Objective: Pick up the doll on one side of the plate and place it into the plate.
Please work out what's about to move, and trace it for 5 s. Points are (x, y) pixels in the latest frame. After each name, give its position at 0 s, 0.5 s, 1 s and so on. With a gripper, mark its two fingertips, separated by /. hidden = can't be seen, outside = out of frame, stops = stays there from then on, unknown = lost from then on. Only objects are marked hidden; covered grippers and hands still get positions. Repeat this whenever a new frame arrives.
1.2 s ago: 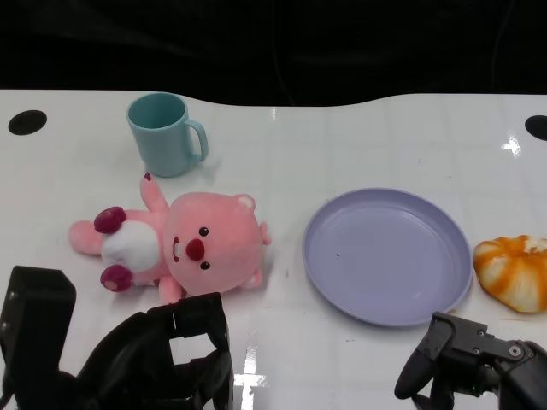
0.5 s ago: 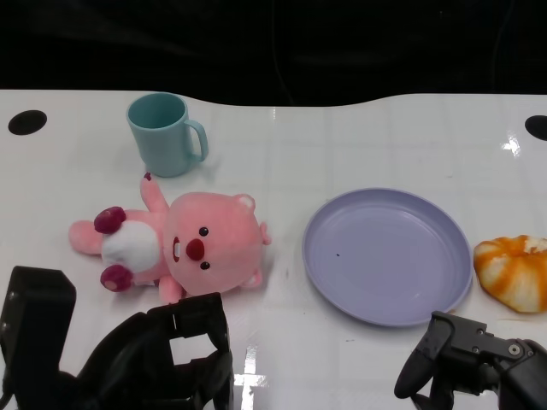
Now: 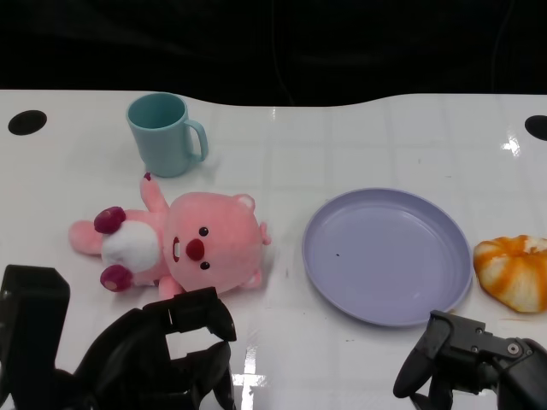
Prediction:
pink plush doll: (178, 243) (178, 243) (178, 243) (178, 243) (178, 243) (178, 243) (178, 237) (179, 239) (185, 240) (208, 224) (264, 197)
left gripper: (232, 408)/(233, 340) (237, 323)/(250, 264) (210, 294)/(223, 203) (186, 284)/(195, 185) (164, 278)/(168, 178) (159, 274)/(162, 196) (156, 266)/(158, 215) (156, 266)/(159, 219) (163, 268)/(166, 215) (186, 251)/(185, 194) (240, 222)/(240, 163)

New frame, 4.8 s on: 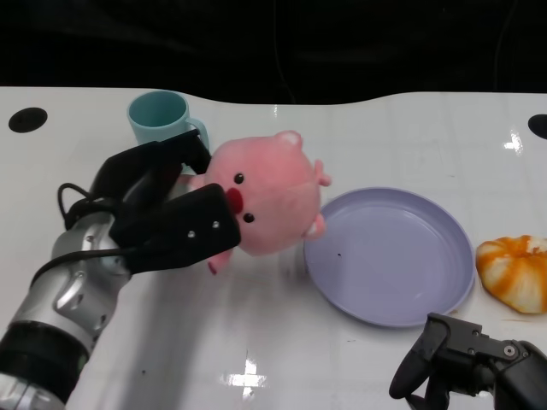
pink plush doll: (231, 205) (312, 188) (376, 189) (386, 215) (388, 253) (386, 253) stops
left gripper: (207, 231)/(206, 173) (288, 212)/(288, 153) (346, 213)/(350, 154) (353, 234)/(364, 169) (361, 243)/(374, 161) (356, 231)/(372, 136) (338, 242)/(350, 140) (304, 268)/(318, 182) (271, 308)/(283, 246) (241, 360)/(246, 296) (228, 395)/(231, 324)
right gripper: (406, 395)/(391, 395) (402, 398)/(387, 397) (395, 401)/(381, 401) (394, 401)/(378, 401) (394, 401)/(378, 400) (399, 396)/(383, 395) (404, 385)/(389, 384) (404, 375)/(389, 374) (402, 371)/(387, 370) (403, 372)/(388, 370) (409, 376)/(395, 375)

